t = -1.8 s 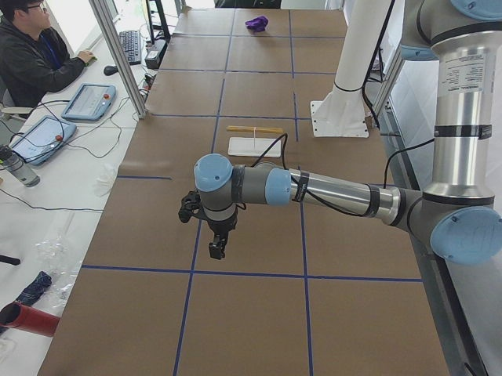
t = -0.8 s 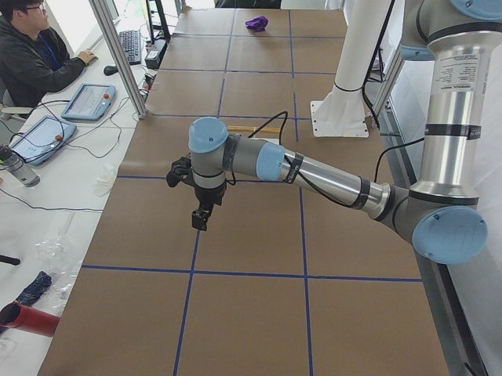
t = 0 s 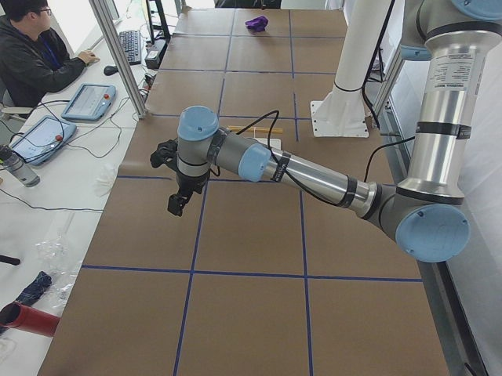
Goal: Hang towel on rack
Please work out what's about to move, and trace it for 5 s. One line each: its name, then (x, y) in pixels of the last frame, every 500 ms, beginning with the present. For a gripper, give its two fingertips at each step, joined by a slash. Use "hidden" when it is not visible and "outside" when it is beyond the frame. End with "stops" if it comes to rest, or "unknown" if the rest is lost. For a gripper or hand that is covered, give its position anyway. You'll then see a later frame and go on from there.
purple towel: (256, 23) (256, 23) (256, 23) (253, 25) (249, 27) (238, 36) (228, 46) (222, 56) (230, 66) hidden hidden
robot's left gripper: (179, 213)/(198, 193) (179, 212)/(197, 192) (178, 210)/(197, 191) (178, 209)/(197, 190) (174, 204)/(194, 186) (169, 182)/(189, 166) (185, 137)/(195, 118) (214, 103)/(213, 83) (228, 95)/(220, 77) (234, 91)/(223, 76) (234, 87)/(222, 75)
robot's right gripper: (263, 9)/(258, 2) (264, 18)/(259, 12) (263, 21)/(259, 15) (261, 19)/(260, 18) (247, 16)/(247, 16) (228, 21)/(227, 20) (220, 40)/(219, 39) (228, 50)/(227, 49) (238, 60)/(238, 59) (242, 62)/(241, 61) (242, 62)/(241, 61)

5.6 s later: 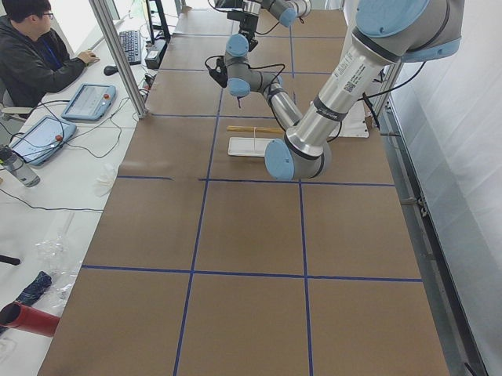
purple towel: hidden hidden hidden hidden (233, 109) (236, 120) (238, 127) (236, 131) (235, 134) stops
robot's left gripper: (235, 84)/(223, 72) (234, 81)/(227, 73) (232, 78)/(231, 77) (231, 78)/(231, 78) (229, 83)/(228, 83) (233, 97)/(232, 97) (238, 120)/(237, 120) (233, 134)/(233, 133) (232, 139)/(232, 138) (234, 153)/(230, 135) (222, 190)/(228, 171)
robot's right gripper: (242, 62)/(242, 62) (243, 62)/(242, 62) (243, 63)/(242, 62) (242, 62)/(241, 62) (246, 59)/(238, 55) (243, 55)/(234, 49) (234, 47)/(225, 40) (229, 39)/(220, 32) (229, 38)/(220, 31) (230, 33)/(222, 26) (238, 16)/(233, 11)

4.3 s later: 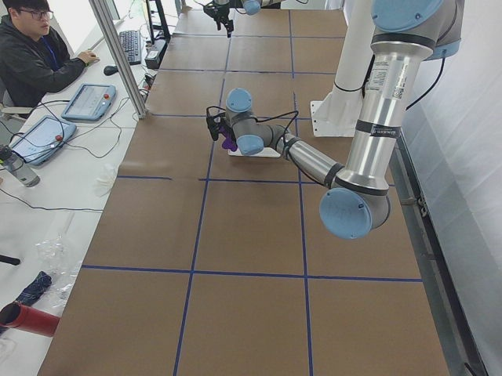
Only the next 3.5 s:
robot's left gripper: (234, 147)/(230, 133) (228, 177)/(230, 157) (207, 223)/(220, 204) (208, 260)/(220, 236) (225, 272)/(232, 245) (223, 271)/(230, 244) (219, 267)/(227, 239) (217, 264)/(225, 237)
robot's right gripper: (229, 36)/(220, 29) (234, 21)/(228, 15) (249, 10)/(245, 4) (253, 6)/outside stops

